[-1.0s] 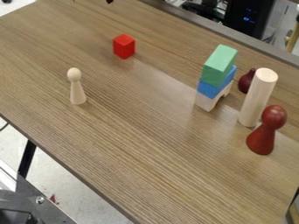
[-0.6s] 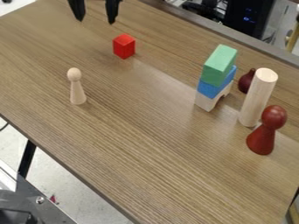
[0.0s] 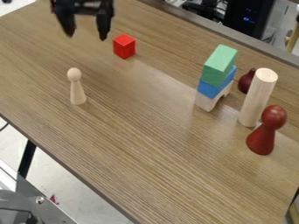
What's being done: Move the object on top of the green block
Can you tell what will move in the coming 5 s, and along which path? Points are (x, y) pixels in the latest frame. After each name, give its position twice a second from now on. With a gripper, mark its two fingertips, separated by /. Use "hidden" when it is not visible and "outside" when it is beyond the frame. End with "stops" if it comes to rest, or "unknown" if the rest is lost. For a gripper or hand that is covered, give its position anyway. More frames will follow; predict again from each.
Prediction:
light wooden pawn: (77, 87) (77, 87) (77, 87) (77, 87) (73, 80) (79, 59) (129, 39) (179, 34) (201, 35) (219, 34) (225, 36)
black robot gripper: (71, 37)/(103, 40) (62, 62)/(96, 68) (60, 70)/(92, 77) (55, 81)/(83, 88) (56, 78)/(76, 83) (63, 55)/(81, 59) (114, 34)/(133, 38) (163, 27)/(183, 32) (187, 29)/(206, 34) (206, 28)/(224, 33) (212, 31)/(230, 36)

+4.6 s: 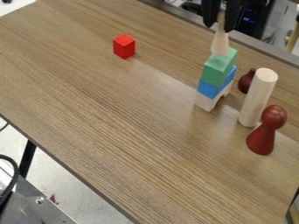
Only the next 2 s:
light wooden pawn: (221, 33) (226, 37) (228, 39) stops
black robot gripper: (208, 28)/(227, 33) (213, 32)/(231, 37) (214, 37)/(234, 43) (210, 39)/(238, 47) (204, 32)/(246, 43)

